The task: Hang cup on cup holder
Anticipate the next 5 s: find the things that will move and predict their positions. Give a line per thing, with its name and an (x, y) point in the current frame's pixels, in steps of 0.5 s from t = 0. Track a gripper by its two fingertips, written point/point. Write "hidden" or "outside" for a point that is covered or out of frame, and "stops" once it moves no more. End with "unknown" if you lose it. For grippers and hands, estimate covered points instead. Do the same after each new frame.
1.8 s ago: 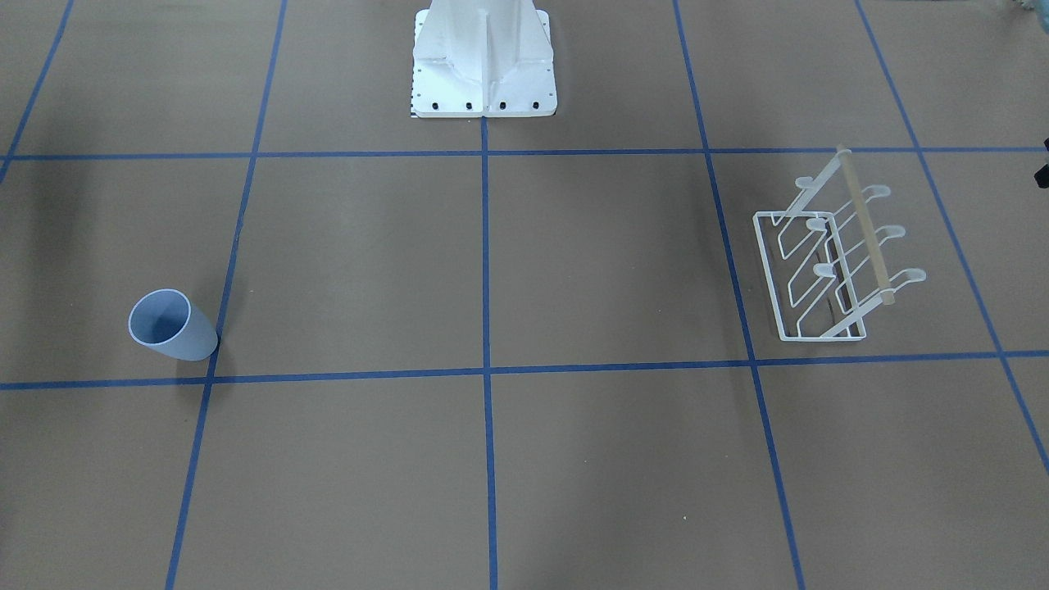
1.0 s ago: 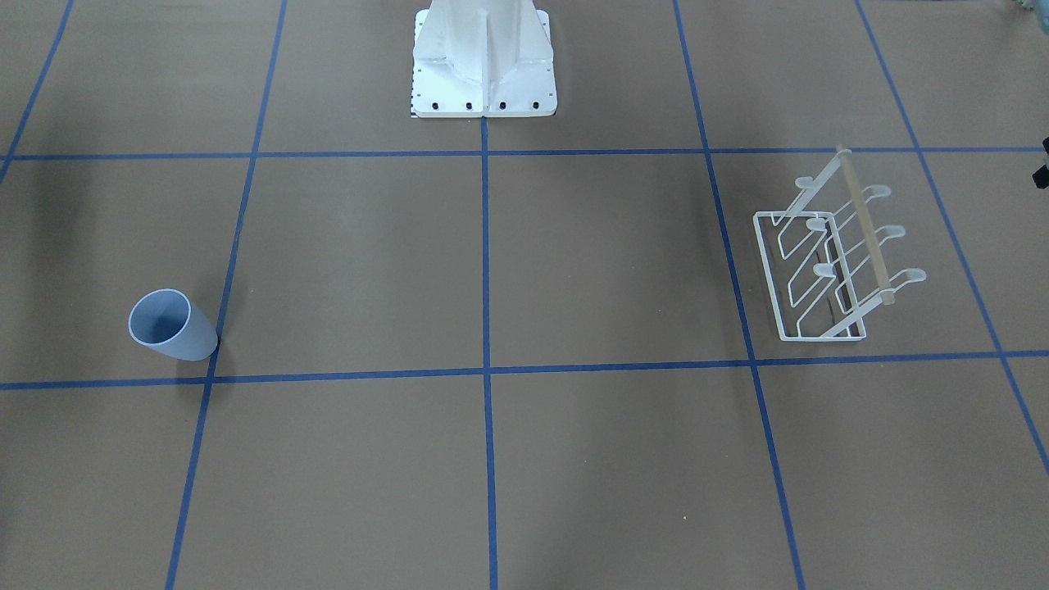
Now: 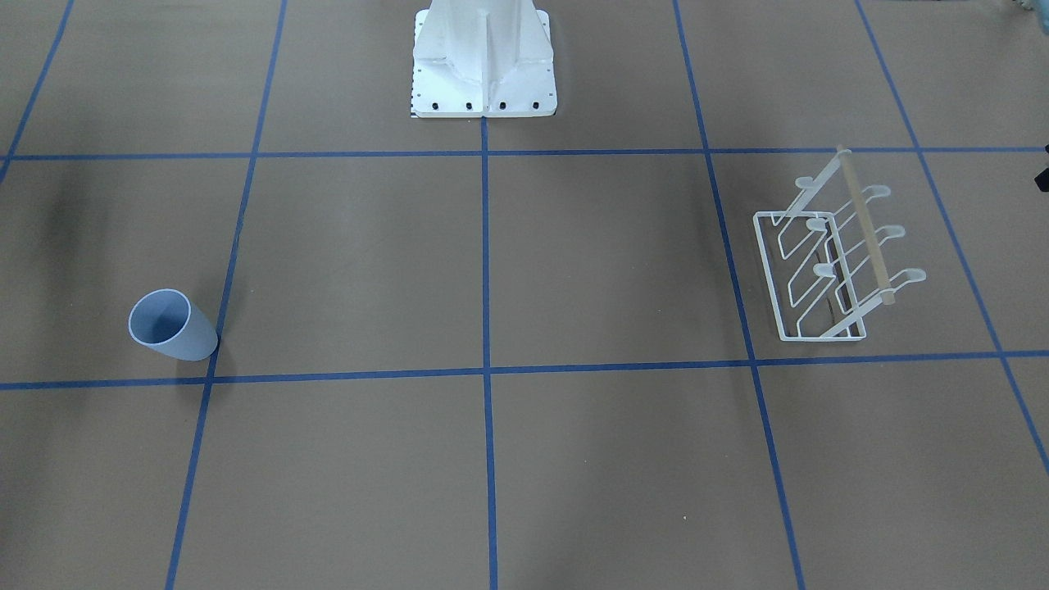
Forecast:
light blue cup: (172, 326) (172, 326) (172, 326) (172, 326) (172, 326) (177, 319) (193, 298) (248, 265) (359, 215) (433, 156) (495, 93)
robot's left gripper: outside/(1046, 187) outside/(1044, 189) outside/(1045, 201) outside/(1045, 209) outside/(1044, 209) outside/(1044, 208) outside/(1037, 204) (1035, 223)/(973, 210) (867, 239)/(813, 221) (705, 204)/(658, 179) (647, 164)/(612, 137)
robot's right gripper: outside (82, 295)/(11, 314) (135, 309)/(67, 325) (157, 316)/(92, 332) (164, 323)/(115, 335) (162, 325)/(156, 326) (156, 317)/(153, 317) (213, 277)/(210, 278) (335, 227)/(333, 228) (438, 170)/(436, 172) (492, 107)/(491, 109)

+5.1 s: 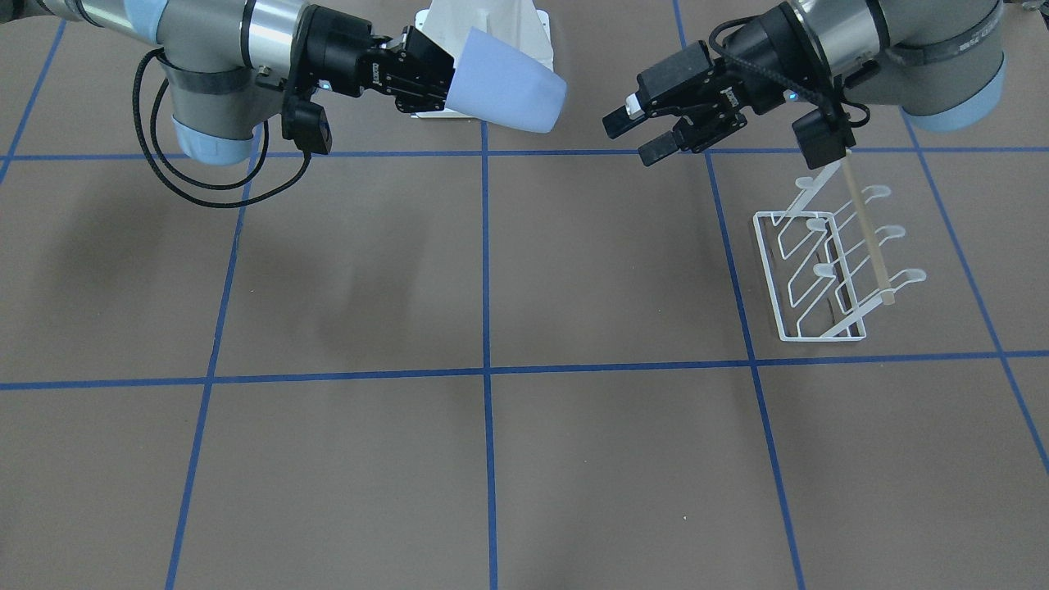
light blue cup: (505, 84) (507, 64) (510, 44) (513, 29) (517, 25) (521, 21) (518, 20) (566, 60) (615, 102) (707, 153) (843, 213)
robot's left gripper: (641, 158)/(608, 130) (603, 111)/(589, 77) (570, 87)/(567, 50) (560, 69)/(558, 32) (544, 50)/(540, 13) (542, 40)/(539, 3) (537, 35)/(533, 5) (539, 39)/(536, 10) (589, 91)/(585, 56) (739, 180)/(725, 154) (876, 223)/(856, 201)
robot's right gripper: (497, 99)/(496, 101) (504, 60)/(504, 62) (508, 41)/(508, 43) (518, 30)/(519, 31) (526, 24)/(526, 25) (525, 21)/(526, 23) (523, 22)/(524, 25) (495, 10)/(507, 43) (422, 53)/(434, 103) (314, 170)/(310, 215) (187, 273)/(162, 312)

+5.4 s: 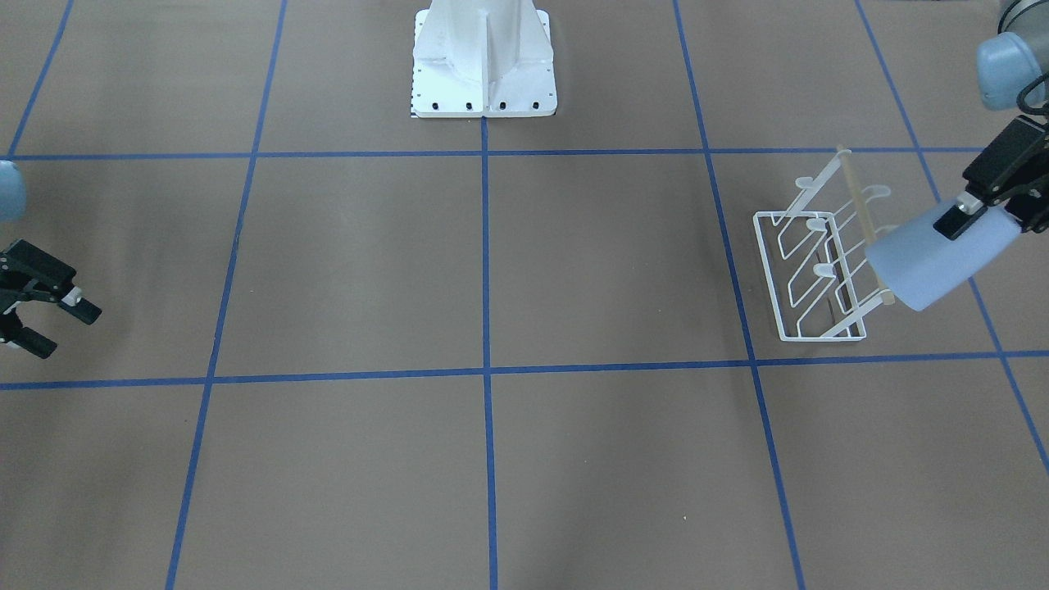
light blue cup: (939, 256) (908, 244) (877, 232) (853, 235) (835, 252) (830, 275) (819, 284) (809, 286) (800, 287) stops
robot's left gripper: (971, 255)/(940, 236) (1014, 269)/(964, 263) (938, 225)/(886, 229) (891, 226)/(839, 231) (873, 246)/(820, 251) (869, 271)/(818, 275) (854, 277)/(804, 281) (859, 273)/(796, 277) (871, 249)/(802, 248) (1015, 241)/(936, 233) outside
robot's right gripper: (97, 321)/(55, 353) (8, 364)/outside outside outside outside outside outside outside outside outside outside

